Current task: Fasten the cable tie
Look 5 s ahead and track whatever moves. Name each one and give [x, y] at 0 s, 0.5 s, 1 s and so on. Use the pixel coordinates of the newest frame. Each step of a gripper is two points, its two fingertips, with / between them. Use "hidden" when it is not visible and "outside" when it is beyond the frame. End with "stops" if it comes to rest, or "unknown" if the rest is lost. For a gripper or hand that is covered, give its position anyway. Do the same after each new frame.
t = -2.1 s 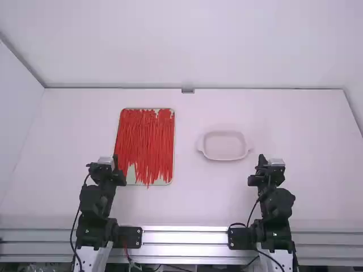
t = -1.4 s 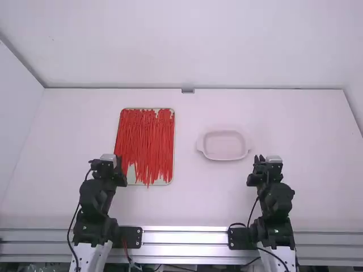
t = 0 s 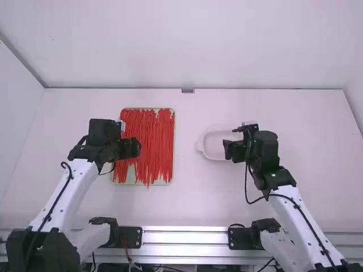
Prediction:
robot's left gripper: [121, 149]/[141, 146] [123, 149]/[144, 144] [123, 147]/[144, 142] [120, 125]/[143, 120] [129, 117]/[151, 113] [144, 107]/[163, 103] [159, 111]/[176, 109] [162, 116]/[176, 114] [164, 115]/[175, 112] [165, 119]/[174, 116] [167, 120]/[175, 118]
robot's right gripper: [223, 141]/[244, 137] [217, 140]/[239, 135] stops

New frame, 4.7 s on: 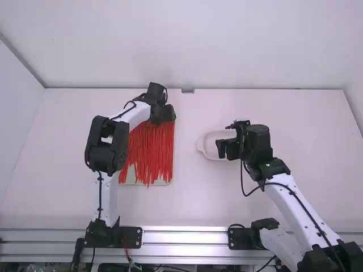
red cable tie: [159, 142] [159, 142] [159, 142] [159, 142] [159, 142] [159, 142] [159, 142] [159, 142] [158, 139] [156, 127] [147, 118]
robot's left gripper: [167, 119]/[176, 117] [167, 120]/[174, 119] [167, 121]/[173, 119] [167, 120]/[172, 119] [168, 120]/[172, 119] [168, 121]/[171, 121] [167, 120]/[169, 119] [168, 119]/[169, 119] [168, 116]/[169, 115] [156, 95]/[157, 95] [137, 70]/[138, 70]

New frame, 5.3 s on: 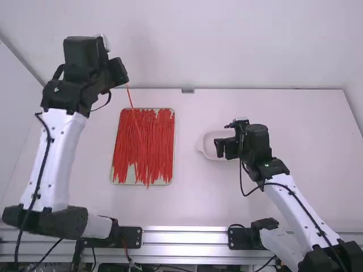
red cable tie: [137, 123] [140, 137] [144, 151] [158, 157] [171, 157] [177, 158] [185, 154] [195, 146] [203, 142] [195, 143] [186, 141]
robot's left gripper: [122, 68]/[123, 68] [117, 97]/[118, 97] [129, 122]/[130, 122] [151, 122]/[152, 122] [167, 121]/[167, 121] [171, 121]/[171, 121] [174, 122]/[174, 123] [164, 118]/[176, 127] [154, 109]/[163, 131] [171, 100]/[168, 124] [178, 105]/[173, 127]
robot's right gripper: [214, 140]/[237, 135] [204, 144]/[225, 136] [192, 149]/[208, 137] [171, 157]/[184, 140] [162, 153]/[177, 140] [166, 146]/[176, 137] [172, 141]/[172, 141] [188, 131]/[188, 131] [199, 129]/[199, 129] [190, 131]/[190, 131] [182, 129]/[182, 129]

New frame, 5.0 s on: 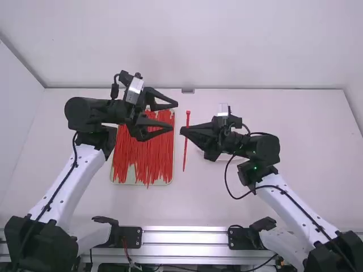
red cable tie: [186, 141] [183, 141] [181, 143] [181, 143] [180, 137] [178, 130] [178, 128] [178, 128] [178, 127] [184, 121] [195, 112]
robot's left gripper: [178, 105]/[173, 127] [184, 109]/[179, 128] [186, 114]/[184, 125] [185, 119]/[185, 119] [183, 112]/[183, 112] [178, 101]/[178, 101] [176, 94]/[176, 94] [176, 93]/[176, 93] [176, 93]/[176, 93] [177, 90]/[177, 92] [167, 76]/[173, 88]
robot's right gripper: [182, 129]/[182, 129] [178, 130]/[178, 130] [176, 132]/[176, 132] [176, 132]/[176, 132] [176, 146]/[177, 131] [176, 156]/[175, 141] [177, 162]/[175, 146] [176, 154]/[176, 154] [176, 154]/[176, 154] [176, 154]/[176, 154] [185, 143]/[185, 143]

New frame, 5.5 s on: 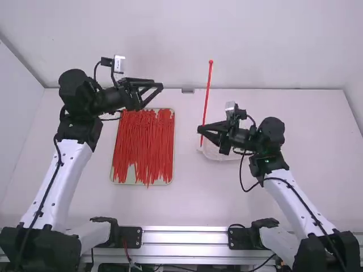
red cable tie: [206, 103] [226, 97] [231, 104] [229, 112] [225, 111] [220, 108] [213, 107] [205, 107] [199, 107] [194, 107] [188, 109]
robot's left gripper: [154, 81]/[162, 86] [152, 84]/[162, 88] [149, 89]/[162, 89] [157, 94]/[169, 96] [159, 94]/[171, 95] [171, 91]/[182, 95] [182, 94]/[194, 99] [183, 92]/[194, 98] [182, 91]/[194, 97] [176, 85]/[191, 89] [179, 84]/[184, 86]
robot's right gripper: [199, 128]/[199, 128] [215, 117]/[215, 117] [222, 123]/[222, 123] [226, 135]/[226, 135] [223, 128]/[223, 128] [223, 129]/[223, 129] [223, 129]/[223, 129] [216, 131]/[216, 131] [204, 125]/[204, 125] [204, 125]/[204, 125] [196, 128]/[196, 128]

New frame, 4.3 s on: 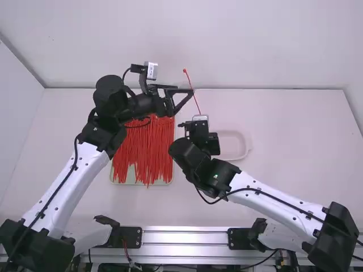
red cable tie: [198, 107] [189, 109] [186, 109] [175, 107] [164, 112] [165, 122] [168, 128] [169, 126] [175, 124] [179, 128] [182, 129]
robot's left gripper: [179, 88]/[192, 92] [175, 84]/[189, 87] [182, 85]/[182, 85] [173, 84]/[173, 84] [155, 85]/[155, 85] [166, 100]/[166, 100] [170, 108]/[170, 108] [171, 106]/[171, 106] [177, 103]/[177, 103] [182, 105]/[182, 105] [186, 106]/[186, 106]
robot's right gripper: [205, 125]/[205, 125] [197, 127]/[197, 127] [196, 129]/[196, 129] [174, 141]/[197, 133] [165, 163]/[193, 145] [183, 158]/[209, 137] [184, 159]/[202, 133] [193, 152]/[201, 127] [195, 152]/[192, 128] [184, 154]/[178, 129] [180, 142]/[179, 127]

